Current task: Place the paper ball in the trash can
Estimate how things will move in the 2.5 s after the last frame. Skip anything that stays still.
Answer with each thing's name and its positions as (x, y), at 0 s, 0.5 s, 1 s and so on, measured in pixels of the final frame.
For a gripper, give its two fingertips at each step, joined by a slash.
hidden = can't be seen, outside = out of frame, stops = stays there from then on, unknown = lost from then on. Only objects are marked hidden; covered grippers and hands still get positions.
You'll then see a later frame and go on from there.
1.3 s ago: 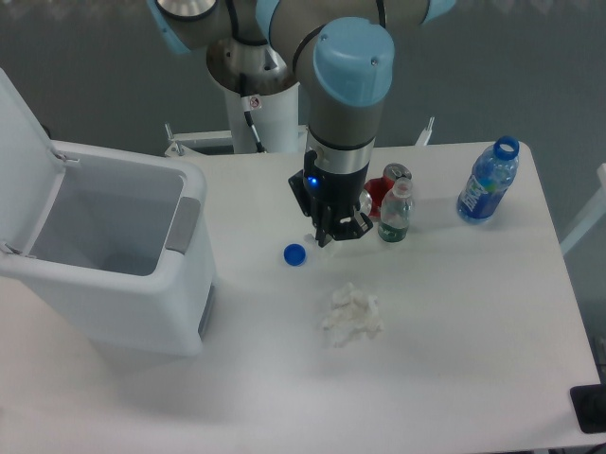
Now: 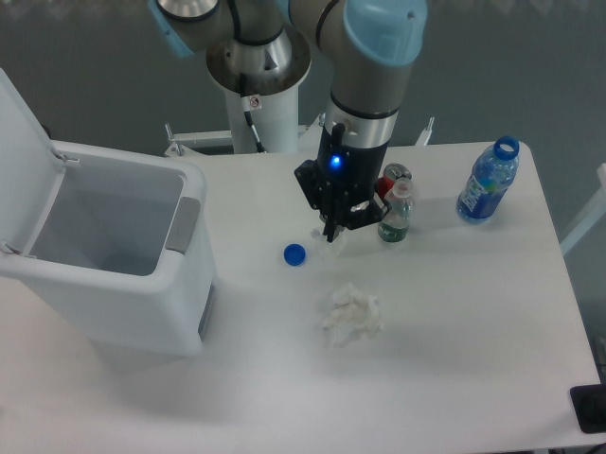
small white paper ball: (330, 245) (275, 218) (219, 191) (164, 165) (147, 211) (131, 257)
black two-finger gripper: (327, 236)/(331, 240) (276, 203)/(280, 207) (224, 171)/(229, 175) (173, 138)/(178, 142) (127, 148)/(149, 161) (81, 159)/(119, 180)

